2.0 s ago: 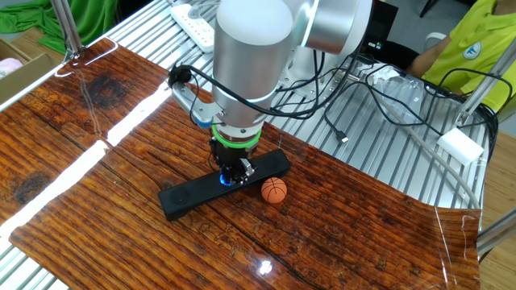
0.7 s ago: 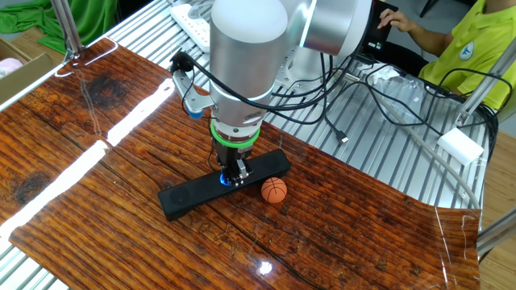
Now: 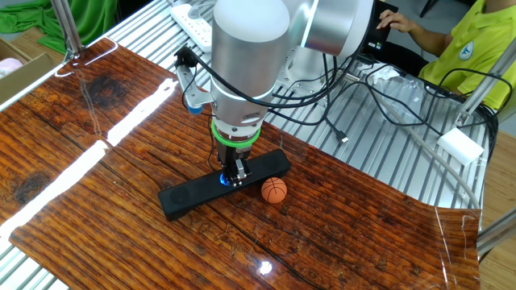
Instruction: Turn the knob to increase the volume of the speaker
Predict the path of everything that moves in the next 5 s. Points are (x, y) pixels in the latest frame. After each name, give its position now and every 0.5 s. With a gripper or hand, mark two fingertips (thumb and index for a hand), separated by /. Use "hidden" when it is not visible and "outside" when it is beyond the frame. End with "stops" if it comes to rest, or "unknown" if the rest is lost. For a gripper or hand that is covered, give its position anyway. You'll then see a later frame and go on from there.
human hand: (390, 26)/(377, 28) (389, 26)/(377, 28) (389, 26)/(377, 28) (388, 24)/(377, 27) (387, 23)/(376, 26) (399, 39)/(391, 36) (404, 63)/(389, 62) (406, 68)/(397, 66) stops

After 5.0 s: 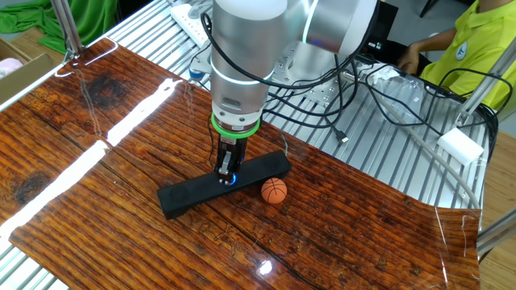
gripper: (229, 180)/(232, 172) (229, 180)/(232, 172) (229, 180)/(232, 172) (229, 180)/(232, 172) (227, 186)/(233, 168) (225, 190)/(234, 163) (227, 189)/(234, 161) (231, 187)/(231, 158) (236, 185)/(227, 156) (239, 180)/(224, 159) (242, 175)/(222, 160)

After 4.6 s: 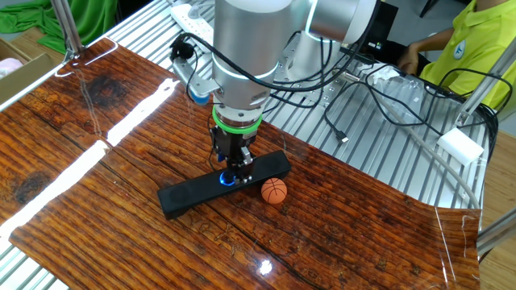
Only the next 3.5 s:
gripper: (239, 180)/(224, 159) (242, 175)/(222, 160) (241, 170)/(223, 161) (237, 165)/(225, 161) (235, 162)/(227, 159) (230, 158)/(230, 158) stops

